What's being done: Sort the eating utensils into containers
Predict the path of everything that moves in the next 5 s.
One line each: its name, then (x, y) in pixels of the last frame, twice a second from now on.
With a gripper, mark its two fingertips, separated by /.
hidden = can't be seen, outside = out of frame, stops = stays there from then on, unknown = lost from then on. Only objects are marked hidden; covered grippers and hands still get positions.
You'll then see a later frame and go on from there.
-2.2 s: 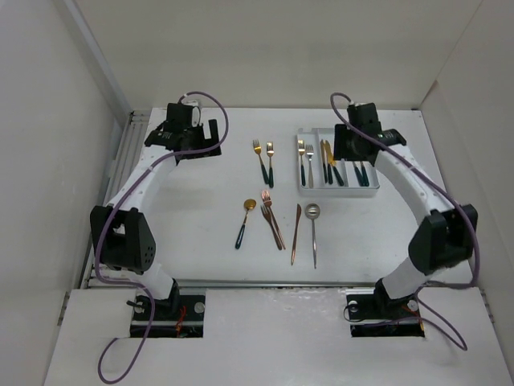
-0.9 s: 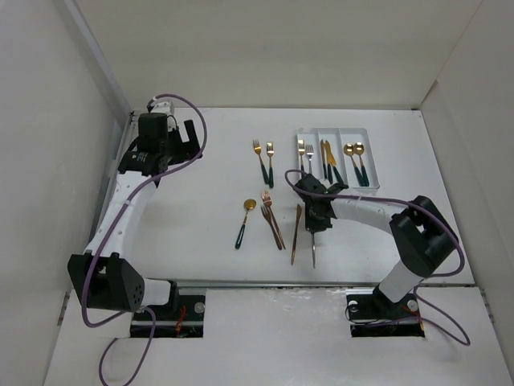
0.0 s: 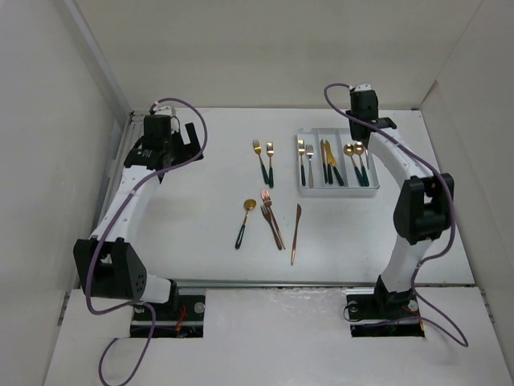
silver spoon: (364, 138) (353, 155) (354, 163) stops
copper knife: (296, 234) (296, 234) (296, 234) (296, 234) (296, 234) (294, 229) (290, 205) (321, 147) (332, 155) stops
robot's left gripper: (171, 159)/(200, 152) (171, 156)/(199, 149) (170, 155)/(198, 149) (168, 160)/(197, 153) (170, 159)/(199, 152) (173, 161)/(202, 155) (175, 162)/(203, 156) (179, 160)/(206, 155) (212, 166)/(236, 171) (225, 195)/(246, 205) (236, 225)/(253, 240)
robot's right gripper: (365, 131)/(365, 131) (358, 148)/(360, 148) (348, 142)/(368, 141) (291, 205)/(303, 205) (291, 241)/(303, 241) (294, 240)/(294, 240) (292, 213)/(292, 213) (329, 145)/(329, 145) (336, 153)/(336, 153) (330, 156)/(339, 155) (343, 139)/(354, 139)

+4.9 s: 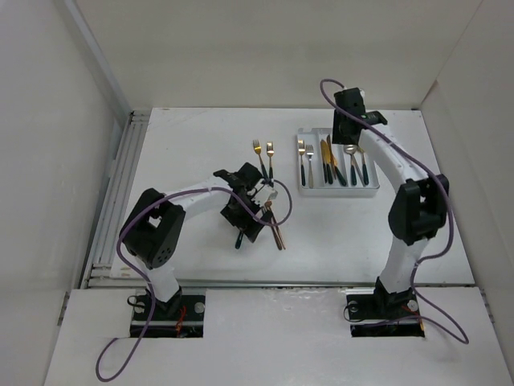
gold spoon with green handle: (245, 224) (243, 222) (234, 215) (241, 135) (254, 124) (264, 123) (272, 123) (357, 136) (359, 157) stops
robot's left gripper: (236, 225)/(254, 240) (239, 228)/(243, 232) (229, 221)/(231, 222) (237, 142)/(239, 143) (251, 138)/(252, 139) (260, 138)/(261, 139) (250, 128)/(267, 140) (204, 129)/(234, 134) (194, 141)/(225, 146) (192, 141)/(223, 145) (177, 137)/(209, 135)
robot's right gripper: (340, 140)/(351, 141) (345, 145)/(357, 146) (336, 144)/(348, 144) (273, 142)/(292, 134) (251, 148)/(260, 140) (247, 151)/(252, 146) (262, 146)/(264, 145) (359, 146)/(362, 146) (362, 165)/(366, 165) (347, 155)/(365, 153) (286, 187)/(294, 186)

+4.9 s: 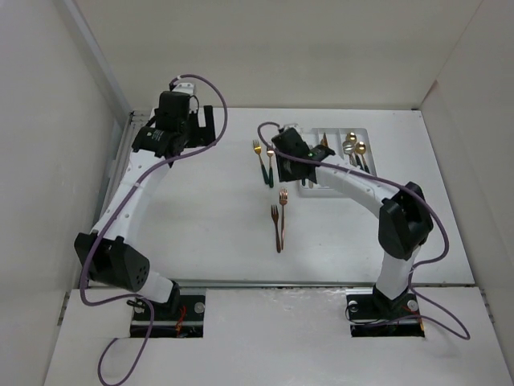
long copper fork: (283, 219) (283, 219) (283, 219) (289, 215) (308, 160) (311, 151) (308, 159) stops
short dark copper fork: (276, 228) (276, 228) (276, 228) (276, 228) (276, 228) (276, 228) (276, 228) (276, 228) (279, 228) (294, 167) (308, 151)
robot's left gripper: (180, 137)/(212, 136) (175, 146)/(207, 144) (168, 147)/(201, 143) (169, 148)/(201, 145) (169, 148)/(201, 145) (171, 151)/(203, 148) (173, 151)/(204, 148) (171, 149)/(203, 146) (167, 150)/(199, 146) (170, 153)/(202, 150) (172, 153)/(203, 150)
robot's right gripper: (284, 176)/(292, 174) (278, 218)/(286, 216) (281, 218)/(287, 218) (288, 213)/(288, 213) (309, 136)/(309, 136) (311, 155)/(311, 155) (304, 151)/(318, 150) (272, 225)/(286, 220) (278, 226)/(279, 225) (283, 186)/(283, 186) (320, 151)/(320, 151)

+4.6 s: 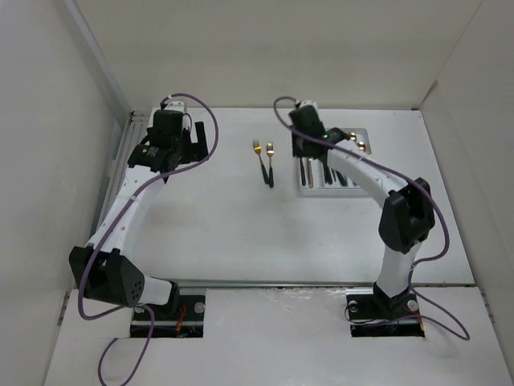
short dark copper fork: (300, 144) (312, 154) stops
gold fork with green handle: (271, 165) (271, 165) (271, 165) (271, 165) (271, 165) (279, 159) (305, 126) (314, 151) (316, 156) stops
robot's right gripper: (299, 150)/(299, 150) (317, 154)/(317, 154) (302, 155)/(316, 153) (265, 158)/(270, 157) (270, 170)/(275, 170) (274, 174)/(274, 174) (296, 133)/(296, 133) (316, 154)/(316, 154) (305, 156)/(319, 155) (256, 154)/(270, 150) (260, 171)/(262, 171)

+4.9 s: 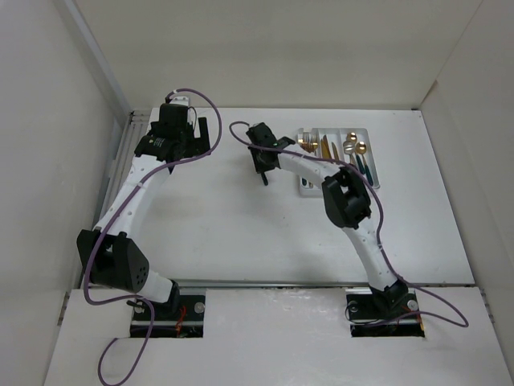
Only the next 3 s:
gold fork with green handle: (259, 163) (289, 148) (315, 141) (315, 154) (315, 159) stops
robot's right gripper: (260, 171)/(262, 170) (268, 165)/(268, 165) (315, 144)/(315, 144) (310, 159)/(324, 159) (365, 109)/(391, 117) (444, 151)/(464, 172) (443, 149)/(464, 171)

